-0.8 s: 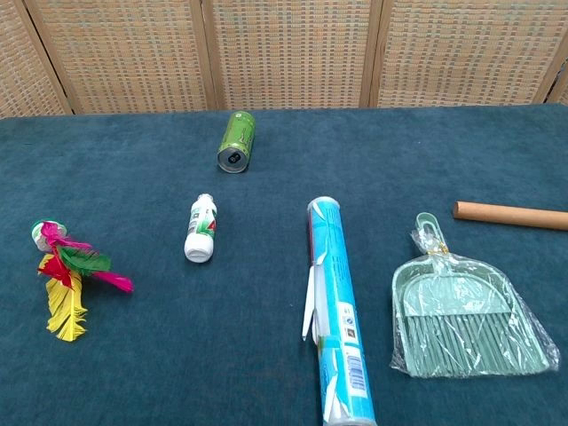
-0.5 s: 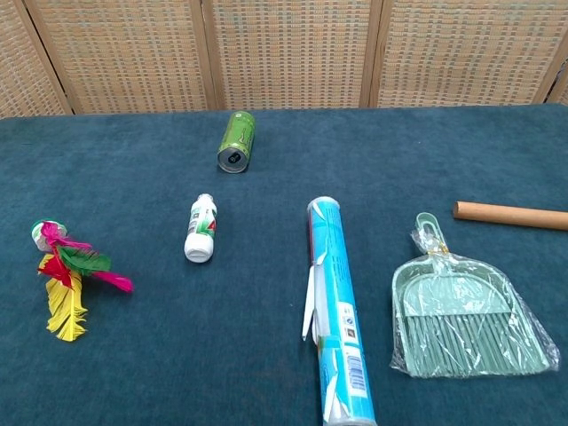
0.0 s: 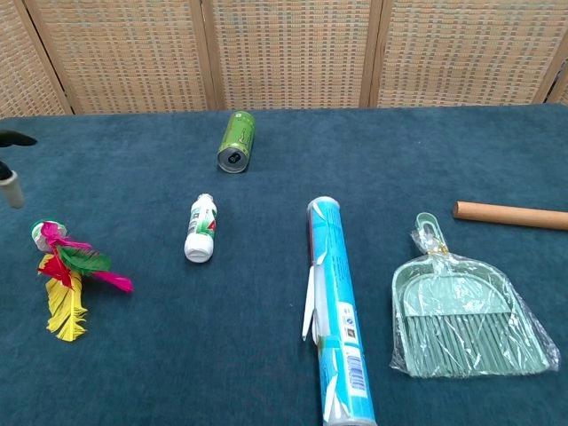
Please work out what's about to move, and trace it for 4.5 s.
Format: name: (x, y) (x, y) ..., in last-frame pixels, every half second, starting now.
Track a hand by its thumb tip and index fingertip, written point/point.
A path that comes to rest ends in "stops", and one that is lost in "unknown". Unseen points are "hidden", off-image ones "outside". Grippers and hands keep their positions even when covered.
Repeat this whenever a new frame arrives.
colorful feather shuttlecock: (71, 273) (71, 273) (71, 273) (74, 272) (73, 265) (65, 235) (62, 200) (62, 214) (59, 216) (60, 208)
five-fingered robot hand: (0, 247)/(19, 206) (78, 274)/(109, 238) (89, 274)/(110, 251) (98, 272)/(101, 261) (95, 263)/(87, 258) (74, 211)/(63, 206) (54, 156)/(40, 149) (54, 179)/(40, 171) (27, 187)/(53, 111) outside

